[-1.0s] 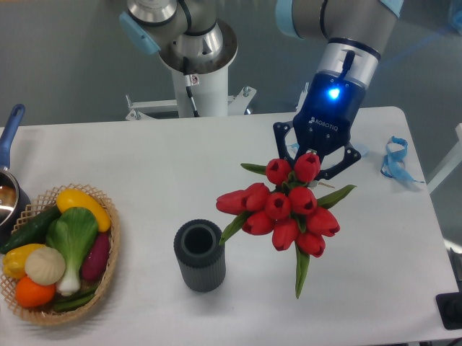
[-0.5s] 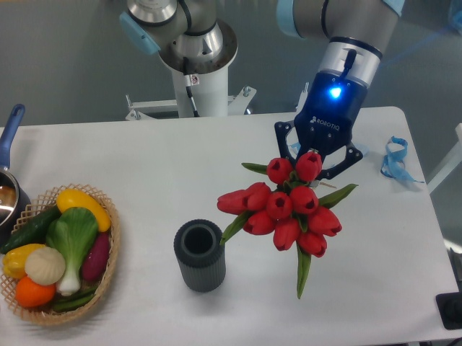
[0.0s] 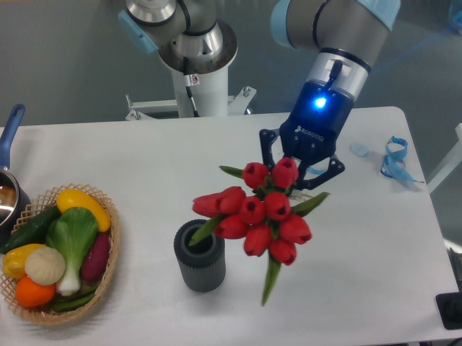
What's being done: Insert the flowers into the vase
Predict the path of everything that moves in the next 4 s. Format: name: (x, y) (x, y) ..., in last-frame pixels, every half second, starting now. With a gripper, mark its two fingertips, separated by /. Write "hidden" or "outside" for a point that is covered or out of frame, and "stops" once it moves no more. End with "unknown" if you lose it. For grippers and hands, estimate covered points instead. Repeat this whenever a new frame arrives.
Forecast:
red tulip bouquet: (261, 215) (192, 176) (160, 169) (158, 178) (167, 200) (175, 224) (181, 239) (184, 244) (184, 244)
gripper: (270, 208)/(266, 206) (213, 193)/(210, 190) (169, 190)/(167, 187) (173, 202)/(171, 199) (177, 217)/(175, 214) (186, 237)/(183, 232) (203, 249)/(186, 227) (216, 253)/(187, 216) (302, 216)/(262, 193)

